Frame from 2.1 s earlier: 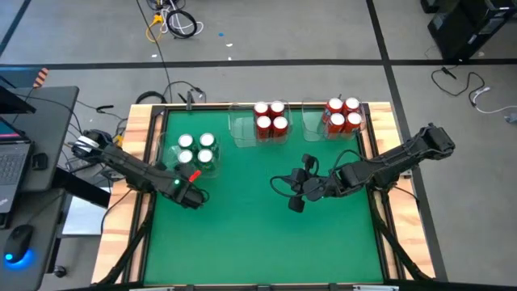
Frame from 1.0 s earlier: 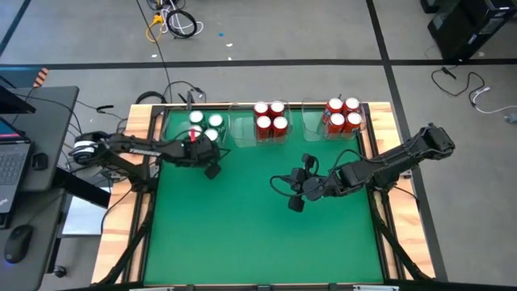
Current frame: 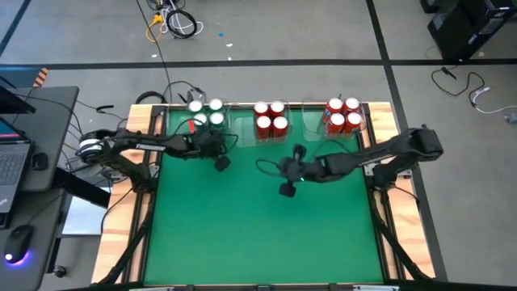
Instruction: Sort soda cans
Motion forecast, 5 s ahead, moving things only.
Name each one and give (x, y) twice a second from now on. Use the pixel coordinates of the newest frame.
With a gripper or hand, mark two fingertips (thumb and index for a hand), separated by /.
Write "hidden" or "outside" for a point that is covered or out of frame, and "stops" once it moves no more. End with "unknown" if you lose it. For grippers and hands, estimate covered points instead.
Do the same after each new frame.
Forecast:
clear bin of red cans: (333, 120) (333, 120) (333, 120) (333, 120) (333, 120) (329, 119) (322, 119) stops
robot's left gripper: (223, 149)/(223, 149) (239, 148)/(239, 148) (237, 141)/(237, 141) (241, 146)/(241, 146) (244, 148)/(244, 148) (245, 150)/(245, 150) (245, 149)/(245, 149) (247, 146)/(247, 146) (253, 147)/(253, 147) (252, 145)/(252, 145) (248, 143)/(248, 143)
robot's right gripper: (277, 168)/(277, 168) (270, 147)/(270, 147) (265, 140)/(265, 140) (281, 143)/(281, 143) (306, 122)/(306, 122) (298, 119)/(298, 119) (287, 117)/(287, 117) (288, 120)/(289, 119) (293, 154)/(293, 154) (308, 165)/(308, 165) (318, 172)/(318, 172)

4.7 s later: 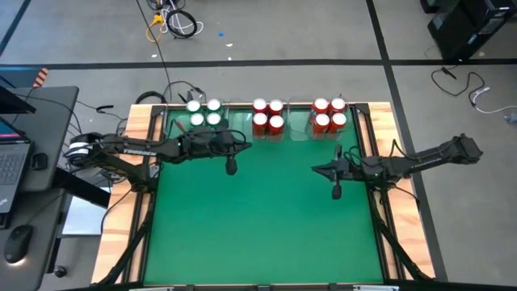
human hand: outside outside outside outside outside outside outside outside outside (24, 277)/(17, 265) (30, 249)/(21, 230)
robot's left gripper: (252, 144)/(252, 144) (242, 143)/(242, 143) (223, 149)/(223, 149) (208, 154)/(208, 154) (201, 155)/(201, 155) (202, 159)/(202, 159) (202, 159)/(202, 159) (202, 159)/(202, 159) (202, 157)/(202, 157) (198, 150)/(198, 150) (200, 152)/(200, 152)
robot's right gripper: (311, 168)/(311, 168) (323, 169)/(323, 169) (323, 165)/(323, 165) (322, 161)/(322, 161) (322, 159)/(322, 159) (319, 159)/(319, 159) (321, 151)/(321, 151) stops

